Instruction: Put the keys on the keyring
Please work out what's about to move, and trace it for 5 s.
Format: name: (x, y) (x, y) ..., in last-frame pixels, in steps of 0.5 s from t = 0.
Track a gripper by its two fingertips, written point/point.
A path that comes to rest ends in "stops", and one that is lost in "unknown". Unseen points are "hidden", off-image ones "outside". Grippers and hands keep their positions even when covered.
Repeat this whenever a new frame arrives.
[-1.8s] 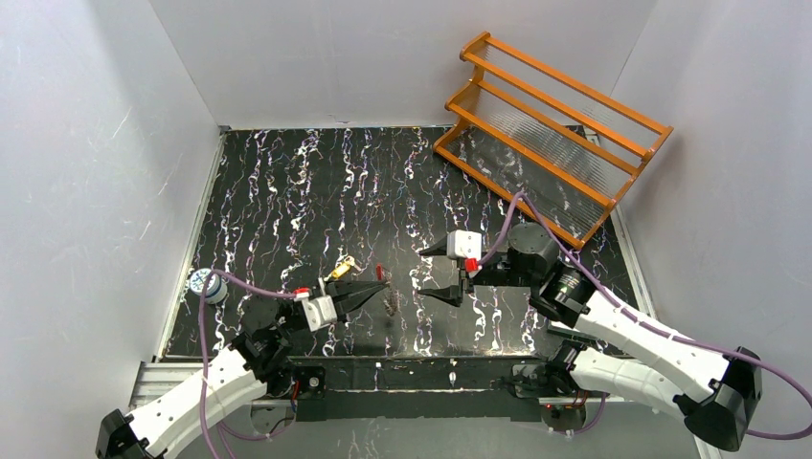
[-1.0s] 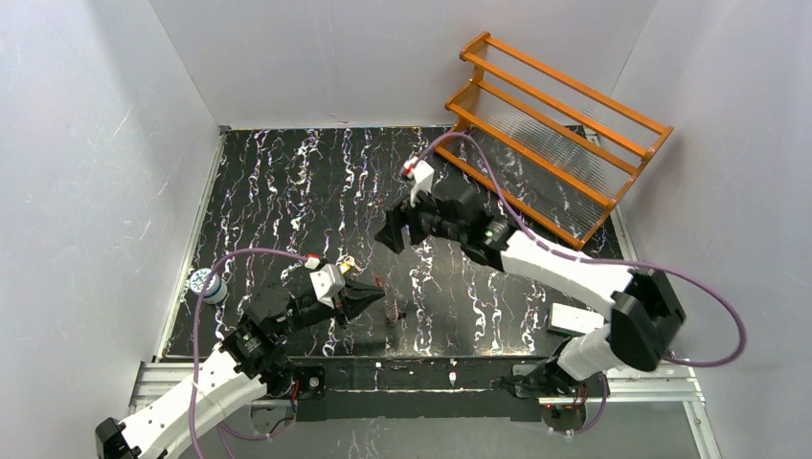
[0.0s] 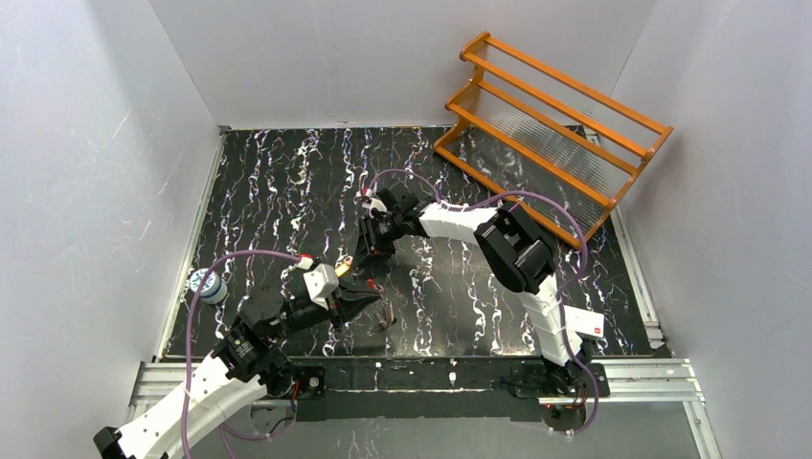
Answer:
key with yellow tag: (344, 268) (344, 268) (344, 268) (344, 268) (343, 267) (339, 265) (344, 265) (371, 261) (399, 253) (409, 261) (417, 268)
robot's left gripper: (380, 294)/(380, 294) (381, 295)/(381, 295) (381, 294)/(381, 294) (382, 294)/(382, 294) (382, 295)/(382, 295) (382, 296)/(382, 296) (382, 296)/(382, 296) (381, 296)/(381, 296) (379, 292)/(379, 292) (370, 275)/(370, 275) (380, 279)/(380, 279)
robot's right gripper: (352, 265)/(358, 266) (348, 261)/(355, 263) (346, 260)/(351, 261) (342, 260)/(348, 261) (332, 263)/(342, 261) (338, 260)/(341, 259) (352, 261)/(352, 261) (375, 256)/(375, 256) (414, 238)/(414, 238) (425, 246)/(425, 246) (414, 267)/(414, 267)

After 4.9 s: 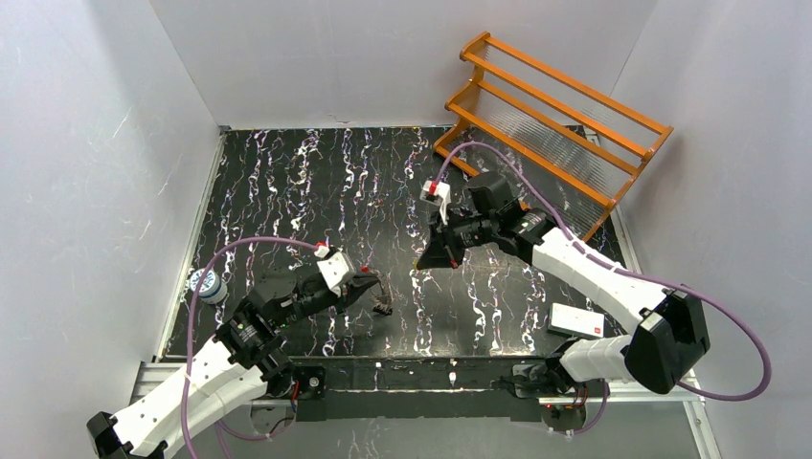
key with yellow tag: (417, 268) (412, 274) (407, 281) (402, 288) (400, 289) stops
robot's right gripper: (416, 265)/(416, 265) (398, 276)/(398, 276) (399, 275)/(399, 275) (402, 283)/(402, 283) stops

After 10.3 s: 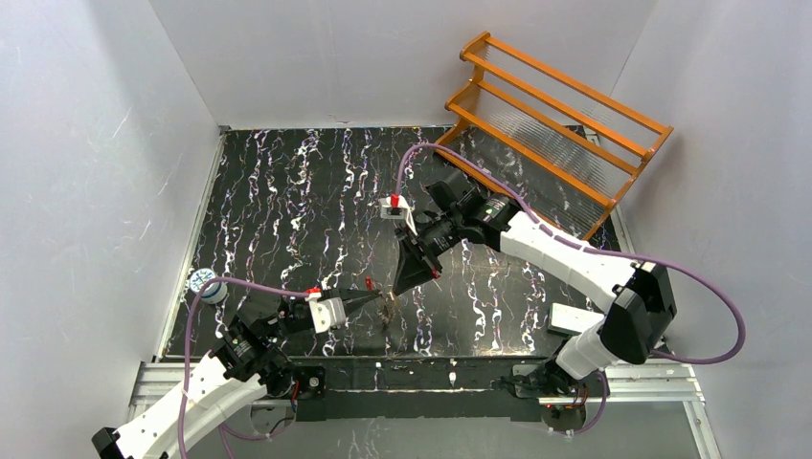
key with yellow tag: (393, 297) (393, 298) (398, 284) (399, 284) (400, 284) (400, 284) hidden hidden (392, 280) (393, 293) (391, 294)
robot's right gripper: (393, 292)/(393, 292) (390, 289)/(390, 289) (402, 283)/(403, 280) (410, 273)/(420, 265) (403, 280)/(411, 272) (398, 278)/(402, 272) (402, 274)/(402, 274) (404, 251)/(404, 251) (395, 270)/(395, 270) (391, 284)/(391, 284) (388, 282)/(388, 282)

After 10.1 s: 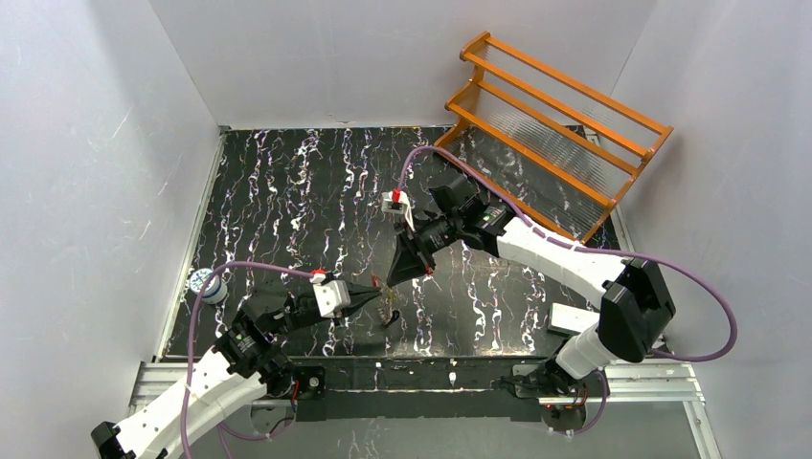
key with yellow tag: (390, 295) (388, 294) (389, 294) (390, 293) (399, 290) (417, 289) (420, 289) (423, 297) stops
large keyring with red grip: (384, 301) (382, 302) (382, 302) (383, 303) (379, 307) (368, 308) stops
robot's left gripper: (382, 292)/(382, 292) (382, 293)/(382, 293) (382, 293)/(382, 293) (382, 292)/(382, 292) (381, 291)/(381, 291) (377, 283)/(381, 285) (357, 277)/(380, 283) (346, 289)/(377, 285) (342, 287)/(371, 277) (326, 283)/(347, 263) (316, 278)/(339, 260)
robot's right gripper: (386, 283)/(386, 283) (385, 282)/(385, 282) (385, 284)/(385, 284) (385, 282)/(385, 282) (400, 281)/(400, 281) (418, 278)/(418, 278) (419, 277)/(419, 277) (424, 290)/(428, 288) (413, 286)/(420, 281) (378, 317)/(383, 310) (374, 314)/(379, 308)

